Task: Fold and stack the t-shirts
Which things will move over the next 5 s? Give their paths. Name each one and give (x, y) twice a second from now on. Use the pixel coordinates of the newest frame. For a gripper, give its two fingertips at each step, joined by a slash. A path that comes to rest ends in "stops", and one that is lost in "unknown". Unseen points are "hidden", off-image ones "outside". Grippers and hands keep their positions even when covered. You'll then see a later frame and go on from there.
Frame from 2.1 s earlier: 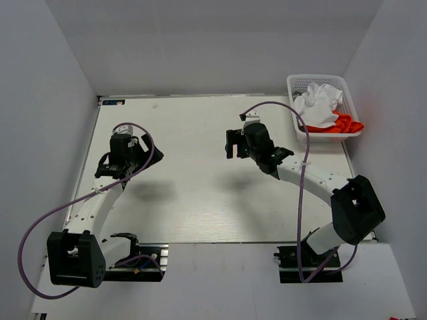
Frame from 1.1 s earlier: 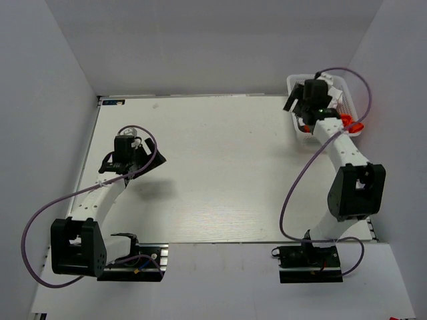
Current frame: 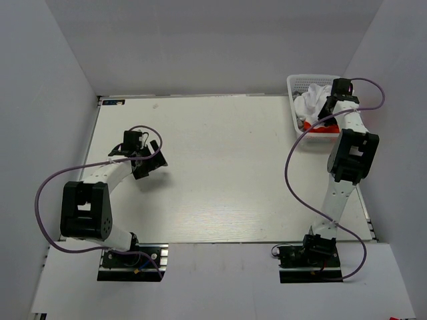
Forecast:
white t-shirt: (317, 105) (321, 95) (325, 84) (325, 79) (324, 74) (321, 87) (318, 103) (317, 103) (316, 104) (314, 102) (298, 94)
orange t-shirt: (331, 124) (331, 118) (330, 111) (329, 108) (328, 106) (326, 114) (324, 125) stops
robot's right gripper: (323, 123)/(325, 124) (328, 105)/(328, 105) (353, 58)/(353, 58) (359, 39)/(359, 39) (358, 41)/(358, 41) (334, 69)/(354, 77) (325, 82)/(345, 87) (303, 106)/(321, 99) (303, 106)/(313, 102) (311, 93)/(311, 93) (336, 32)/(337, 32)

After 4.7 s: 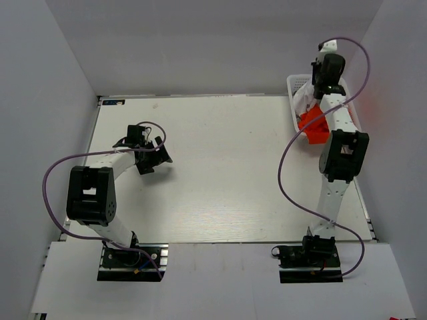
white t-shirt: (313, 98) (287, 90) (256, 90) (210, 153) (210, 165) (211, 165) (211, 162) (213, 142) (213, 133) (216, 150) (219, 165)
robot's left gripper: (155, 170)/(172, 161) (153, 162)/(170, 153) (148, 162)/(165, 153) (144, 169)/(160, 157) (152, 183)/(168, 172) (165, 194)/(173, 188) (172, 185)/(172, 185) (153, 131)/(153, 131) (102, 116)/(102, 116) (109, 102)/(109, 102) (134, 165)/(151, 153)
robot's right gripper: (321, 73)/(322, 73) (336, 7)/(337, 6) (266, 20)/(266, 20) (224, 116)/(228, 115) (234, 117)/(251, 118) (252, 137)/(271, 139) (258, 147)/(258, 147) (271, 111)/(271, 111) (313, 88)/(313, 88) (299, 82)/(299, 82) (241, 135)/(258, 135)

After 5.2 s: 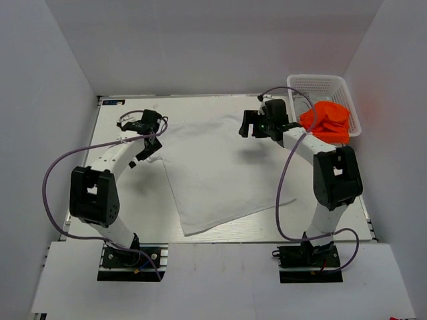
white t-shirt: (220, 168) (220, 168) (219, 166) (214, 160) (213, 159) (215, 158) (219, 156) (221, 156) (219, 157) (222, 161) (224, 164)
robot's left gripper: (133, 164)/(150, 152) (147, 145)/(165, 134) (160, 147)/(177, 139) (173, 189)/(192, 181) (173, 158)/(193, 151) (162, 150)/(180, 140) (153, 148)/(168, 138) (169, 140)/(180, 134) (171, 142)/(171, 142) (188, 131)/(188, 131) (206, 158)/(224, 157)
robot's right gripper: (240, 132)/(257, 131) (240, 141)/(256, 141) (239, 165)/(256, 167) (226, 123)/(242, 125) (229, 123)/(246, 120) (233, 166)/(250, 166) (248, 160)/(266, 163) (251, 160)/(270, 161) (251, 161)/(269, 162) (247, 166)/(265, 166) (246, 167)/(264, 168)

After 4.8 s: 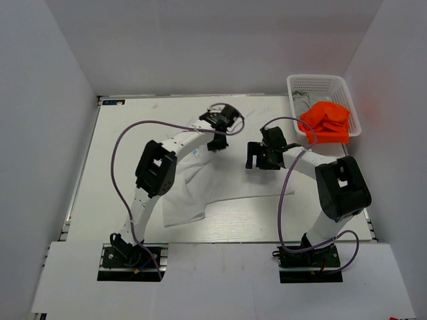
white t-shirt: (224, 164) (224, 164) (224, 164) (224, 164) (217, 164) (213, 170) (213, 171) (212, 162) (211, 153) (210, 150) (209, 149)
robot's left gripper: (212, 149)/(217, 149) (187, 150)/(208, 147) (186, 156)/(201, 154) (187, 157)/(187, 157) (153, 167)/(153, 167) (141, 186)/(144, 183) (144, 152)/(153, 144) (150, 147)/(150, 147) (162, 116)/(164, 115) (148, 112)/(165, 103) (156, 126)/(171, 117)
robot's right gripper: (246, 167)/(264, 168) (245, 166)/(263, 167) (246, 165)/(264, 166) (247, 164)/(265, 165) (252, 161)/(271, 163) (251, 160)/(270, 163) (247, 163)/(266, 163) (248, 162)/(267, 162) (249, 161)/(268, 160) (249, 160)/(268, 160) (255, 164)/(274, 166)

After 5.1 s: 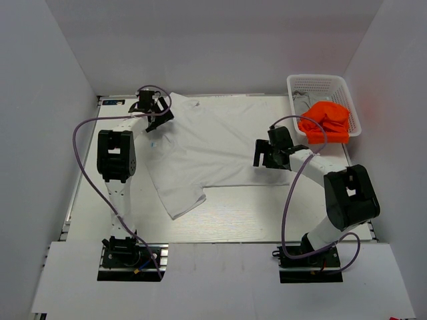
white t-shirt: (209, 149) (204, 149) (204, 149) (204, 149) (204, 149) (204, 149) (204, 149) (204, 150) (205, 149) (206, 144) (206, 138)
robot's left gripper: (157, 127)/(172, 118) (141, 135)/(156, 125) (137, 136)/(153, 126) (162, 189)/(181, 180) (164, 224)/(182, 216) (176, 226)/(177, 225) (173, 224)/(173, 224) (169, 228)/(169, 228) (179, 201)/(179, 201) (175, 159)/(175, 159) (161, 137)/(161, 137)
robot's right gripper: (255, 163)/(274, 165) (259, 164)/(278, 166) (258, 160)/(278, 163) (264, 163)/(283, 170) (265, 166)/(283, 173) (269, 172)/(287, 179) (271, 174)/(289, 182) (278, 178)/(278, 178) (276, 180)/(276, 180) (273, 158)/(273, 158) (270, 144)/(270, 144)

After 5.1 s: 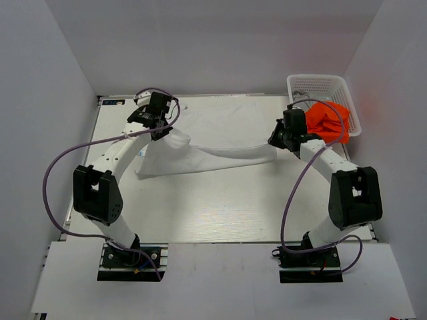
white t-shirt: (206, 136) (206, 135) (206, 135) (206, 143) (207, 158) stops
robot's left gripper: (161, 133)/(161, 133) (148, 123)/(164, 113) (154, 153)/(171, 142) (150, 176)/(166, 164) (144, 199)/(161, 186) (147, 120)/(163, 108) (153, 114)/(170, 109) (156, 112)/(168, 109) (163, 112)/(163, 112) (162, 116)/(162, 116) (161, 118)/(161, 118)
robot's right gripper: (270, 141)/(270, 141) (261, 128)/(277, 133) (251, 146)/(269, 148) (254, 157)/(272, 160) (256, 178)/(275, 181) (250, 123)/(270, 127) (254, 114)/(273, 117) (256, 118)/(274, 121) (254, 114)/(271, 118) (255, 118)/(266, 121) (260, 121)/(260, 121)

